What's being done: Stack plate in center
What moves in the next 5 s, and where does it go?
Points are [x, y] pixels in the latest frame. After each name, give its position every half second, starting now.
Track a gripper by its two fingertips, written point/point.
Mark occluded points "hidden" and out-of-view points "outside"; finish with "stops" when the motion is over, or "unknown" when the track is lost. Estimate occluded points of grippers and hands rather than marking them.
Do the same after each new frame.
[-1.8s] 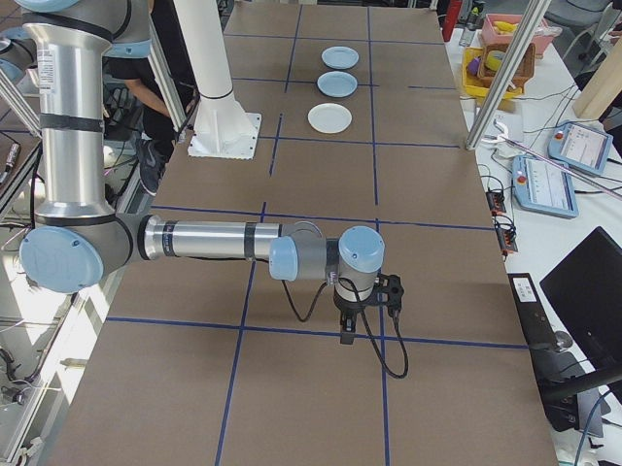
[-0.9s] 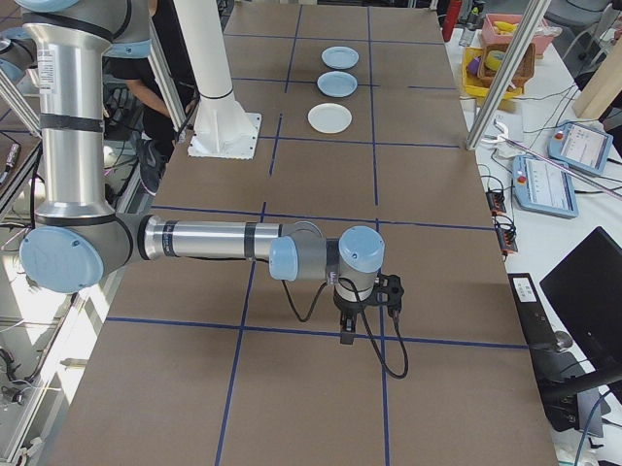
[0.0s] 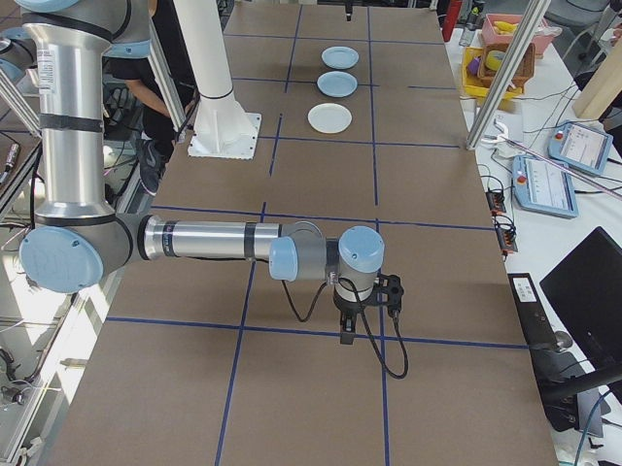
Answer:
light blue plate: [340, 57] [340, 57] [340, 57] [340, 57] [337, 58] [335, 57] [337, 44] [339, 45] [341, 58] [339, 66] [338, 74]
left gripper: [349, 21]/[349, 18] [344, 39]/[344, 36] [343, 47]/[343, 44] [341, 51]/[341, 48] [339, 50]/[339, 48] [337, 48]/[337, 46] [339, 36]/[339, 34] [340, 37]/[340, 35] [340, 50]/[340, 48] [338, 57]/[338, 55] [337, 64]/[337, 62]

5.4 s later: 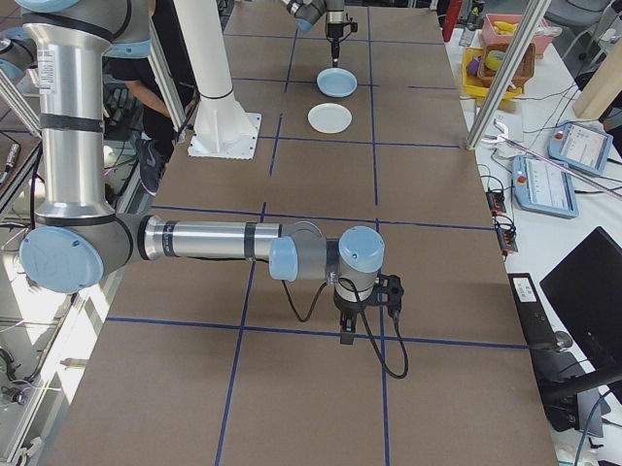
white plate: [329, 118] [329, 118] [329, 118] [329, 118] [329, 118] [330, 117] [330, 112] [331, 108] [334, 95] [338, 78] [337, 73]
left gripper: [335, 70]/[335, 68] [334, 63]/[334, 60] [333, 71]/[333, 68] [333, 88]/[333, 84] [332, 101]/[332, 97] [332, 105]/[332, 101] [330, 100]/[330, 97] [329, 96]/[329, 93] [332, 83]/[332, 81] [338, 66]/[338, 64] [338, 62]/[338, 60]

